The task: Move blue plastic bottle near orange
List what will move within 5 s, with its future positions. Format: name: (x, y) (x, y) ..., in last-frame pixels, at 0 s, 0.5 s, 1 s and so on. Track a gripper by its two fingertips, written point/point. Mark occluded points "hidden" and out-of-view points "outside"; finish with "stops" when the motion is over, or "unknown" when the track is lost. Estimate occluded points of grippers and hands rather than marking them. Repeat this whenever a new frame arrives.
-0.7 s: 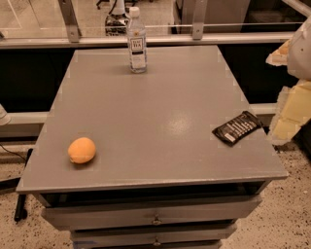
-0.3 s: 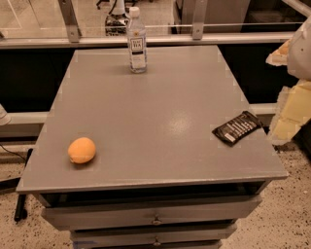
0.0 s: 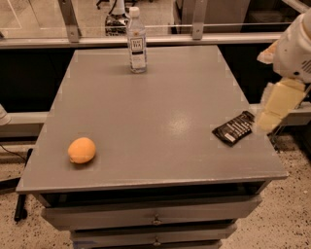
clear plastic bottle with white cap: (137, 42) (137, 42) (137, 42) (137, 42) (137, 42) (137, 42) (137, 42) (138, 42) (142, 41) (143, 45) (128, 65)
robot gripper with yellow fingers: (258, 131)/(259, 58) (221, 100)/(238, 42) (193, 77)/(212, 37) (168, 58)/(182, 39) (147, 50)/(159, 39) (132, 48)/(142, 37) (126, 46)/(135, 35) (126, 44)/(132, 35) (131, 43)/(136, 35) (132, 47)/(137, 37) (115, 68)/(121, 54)

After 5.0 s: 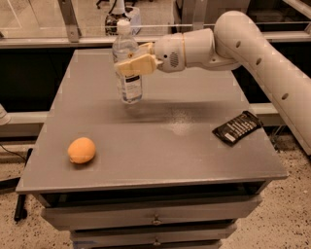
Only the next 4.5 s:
clear plastic bottle with white cap: (128, 65) (111, 80) (101, 90) (96, 98) (94, 103) (93, 106) (91, 107) stops
robot gripper with yellow fingers: (115, 68)/(121, 54) (98, 85)/(105, 67) (88, 97)/(96, 77) (83, 105)/(91, 83) (82, 112)/(88, 89) (81, 115)/(87, 91) (83, 123)/(88, 88) (90, 130)/(92, 83) (102, 129)/(102, 79) (110, 128)/(109, 76)

